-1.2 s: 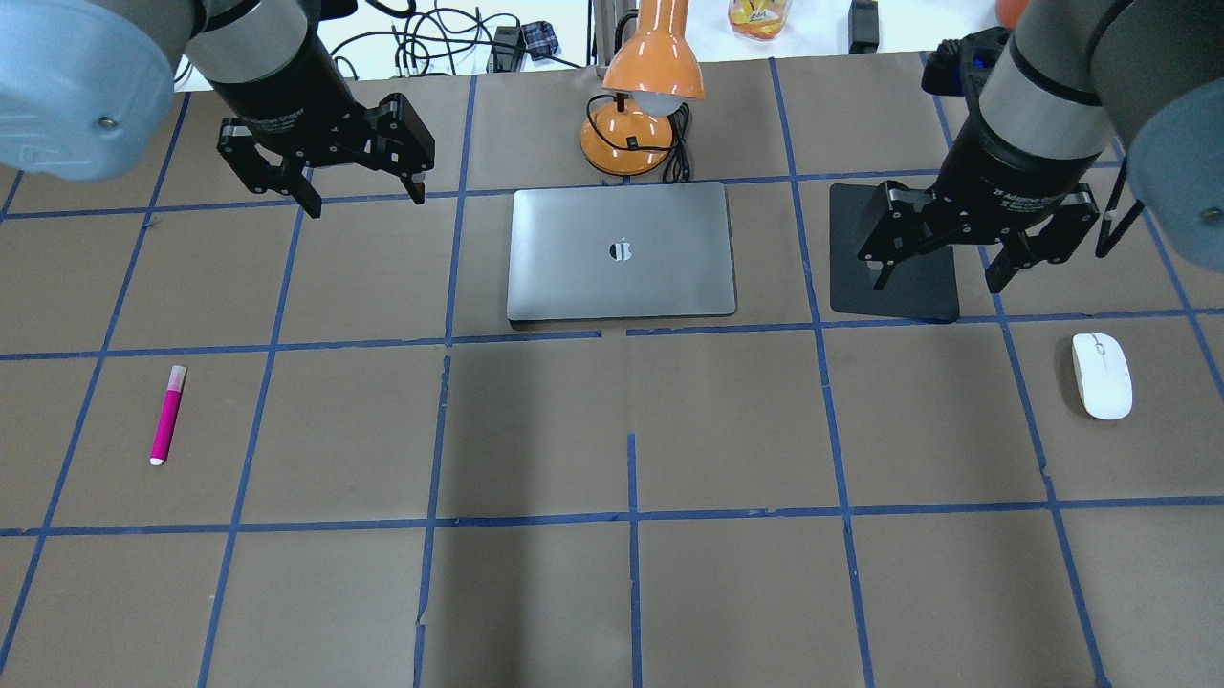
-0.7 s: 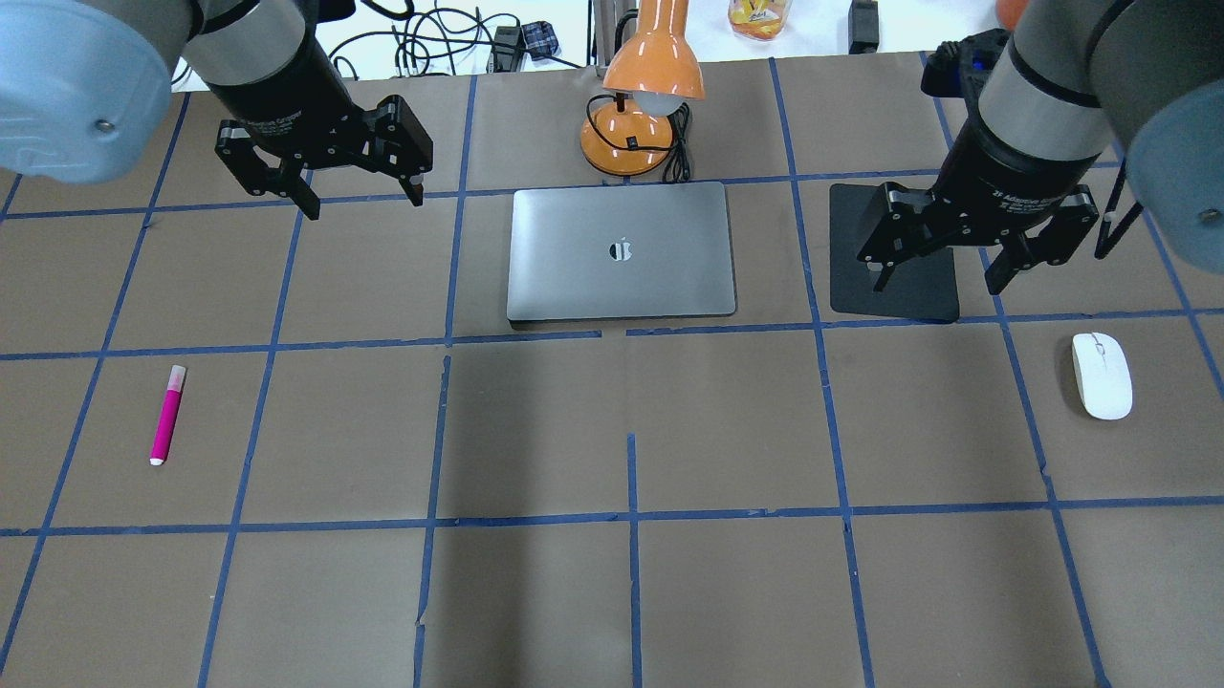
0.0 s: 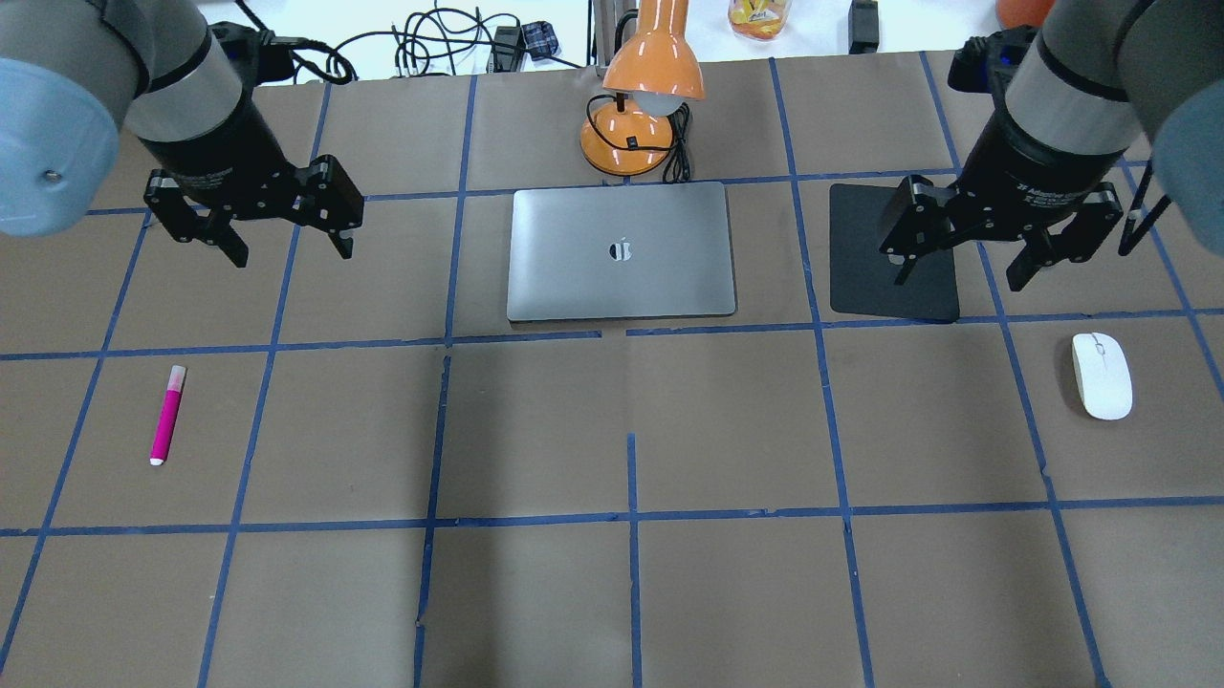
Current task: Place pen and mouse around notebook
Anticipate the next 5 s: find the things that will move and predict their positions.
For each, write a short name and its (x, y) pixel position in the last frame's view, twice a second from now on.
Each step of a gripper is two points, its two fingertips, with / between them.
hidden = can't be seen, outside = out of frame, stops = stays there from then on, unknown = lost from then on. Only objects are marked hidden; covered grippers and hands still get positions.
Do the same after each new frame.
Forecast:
pink pen: (168, 415) (168, 415) (168, 415) (168, 415) (171, 415) (173, 415) (170, 397) (202, 353) (296, 299) (439, 281) (493, 295)
white computer mouse: (1102, 375) (1102, 375) (1102, 375) (1102, 375) (1102, 375) (1102, 375) (1102, 375) (1102, 375) (1102, 376) (1111, 358) (1104, 320)
robot's left gripper: (219, 270)/(314, 262) (114, 322)/(197, 317) (105, 393)/(175, 393) (127, 413)/(188, 412) (158, 425)/(187, 425) (167, 423)/(183, 423) (166, 418)/(178, 418) (183, 361)/(196, 361) (292, 310)/(306, 310) (446, 289)/(461, 287) (548, 319)/(558, 309)
robot's right gripper: (924, 268)/(1031, 278) (1032, 255)/(1134, 267) (1103, 278)/(1192, 285) (1088, 330)/(1170, 337) (1080, 346)/(1158, 355) (1070, 355)/(1145, 365) (1061, 363)/(1134, 372) (1061, 364)/(1131, 374) (1072, 370)/(1119, 376) (1081, 347)/(1129, 352) (1052, 273)/(1099, 274)

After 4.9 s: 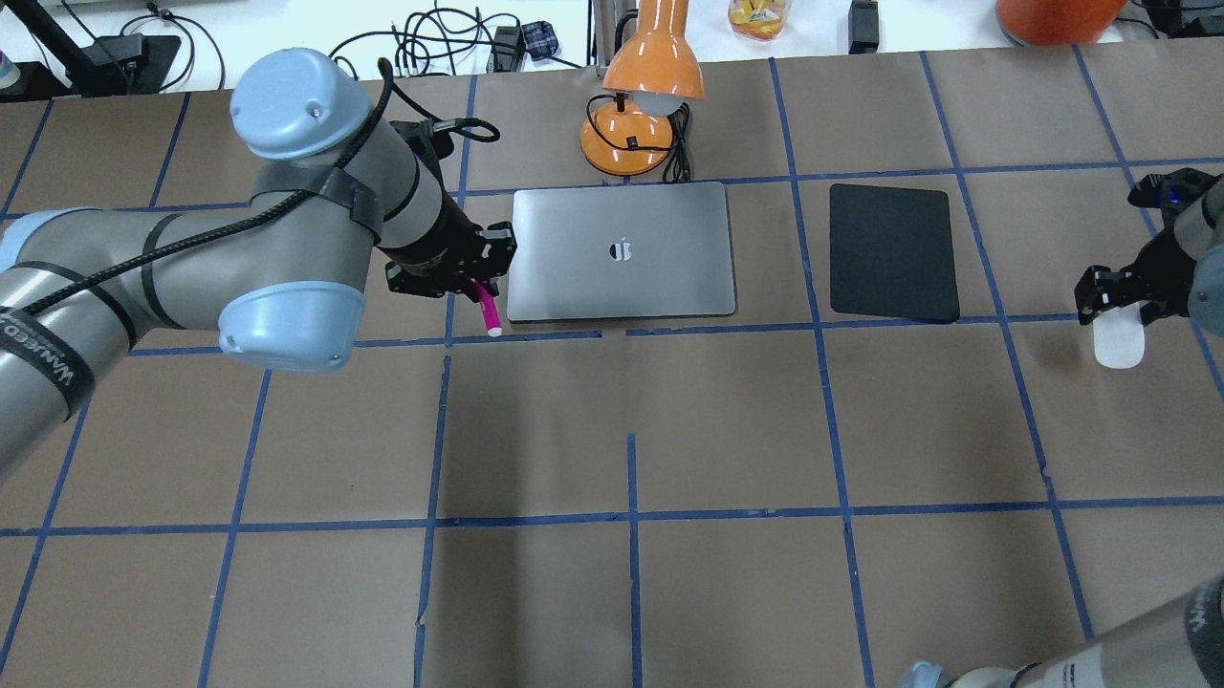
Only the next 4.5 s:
pink pen: (484, 289) (547, 332) (610, 375) (635, 395) (629, 394) stops
white computer mouse: (1117, 327) (1027, 276) (937, 226) (893, 207) (889, 216) stops
robot's left gripper: (532, 311)/(543, 302) (614, 390)/(618, 377) (644, 413)/(645, 401) (644, 403)/(645, 392) (630, 399)/(632, 379) (610, 385)/(623, 323) (510, 348)/(566, 293) (383, 296)/(469, 271) (334, 260)/(426, 257) (321, 252)/(416, 250)
robot's right gripper: (1062, 282)/(1109, 283) (983, 228)/(1028, 230) (890, 191)/(932, 195) (866, 211)/(907, 215) (864, 219)/(906, 224) (857, 208)/(922, 214) (885, 202)/(964, 209) (882, 225)/(979, 229) (888, 242)/(992, 248) (879, 261)/(987, 275)

